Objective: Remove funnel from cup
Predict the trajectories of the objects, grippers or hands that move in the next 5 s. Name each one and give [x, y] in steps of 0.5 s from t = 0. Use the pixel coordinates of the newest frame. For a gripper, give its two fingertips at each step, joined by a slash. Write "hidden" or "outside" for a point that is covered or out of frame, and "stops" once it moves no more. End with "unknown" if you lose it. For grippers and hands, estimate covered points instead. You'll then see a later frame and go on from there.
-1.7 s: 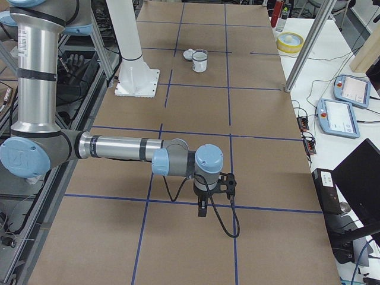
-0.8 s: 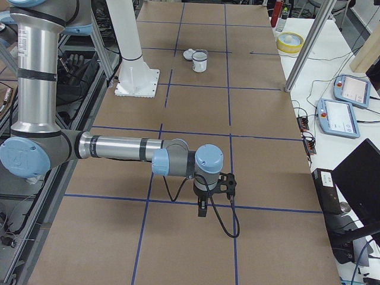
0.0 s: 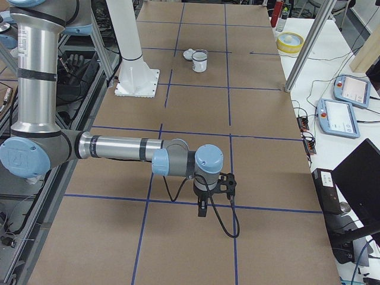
clear glass funnel: [201, 55] [201, 55] [201, 55] [201, 55] [201, 55] [201, 55] [202, 49] [204, 42] [216, 40] [233, 44] [240, 51]
robot's left gripper: outside [226, 5]/[224, 8] [216, 33]/[217, 36] [203, 52]/[205, 57] [201, 57]/[203, 62] [202, 59]/[203, 62] [202, 60]/[202, 60] [200, 49]/[200, 50] [216, 38]/[216, 38] [243, 43]/[243, 43] [250, 51]/[251, 50]

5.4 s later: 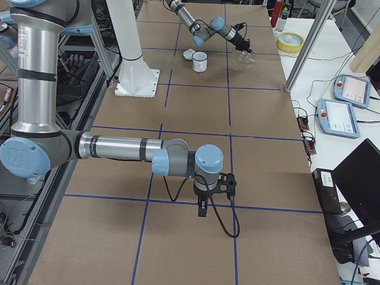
robot's left gripper: [249, 54]/[250, 54] [245, 52]/[252, 50] [236, 44]/[241, 44] [219, 33]/[221, 36] [205, 33]/[205, 38] [194, 43]/[194, 49] [190, 48]/[190, 55] [190, 50]/[189, 55] [190, 50]/[190, 56] [190, 53]/[190, 55] [192, 49]/[192, 52]

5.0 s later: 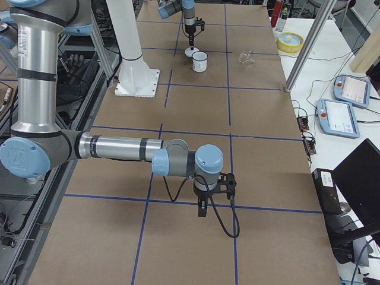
white lid with knob: [192, 52] [196, 38] [201, 43] [204, 49] [202, 52] [201, 53] stops
robot's left gripper: [192, 49]/[192, 52] [196, 35]/[195, 37] [201, 38]/[201, 40] [205, 46]/[205, 49] [202, 49]/[202, 52] [199, 50]/[200, 53] stops

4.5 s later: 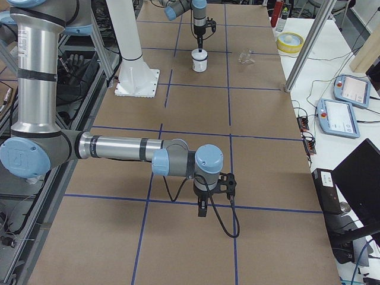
robot's left gripper: [199, 51]/[199, 54] [199, 52]/[199, 54] [199, 52]/[199, 55] [199, 49]/[200, 55] [200, 45]/[200, 52] [215, 24]/[213, 30] outside/[219, 3] outside outside stops

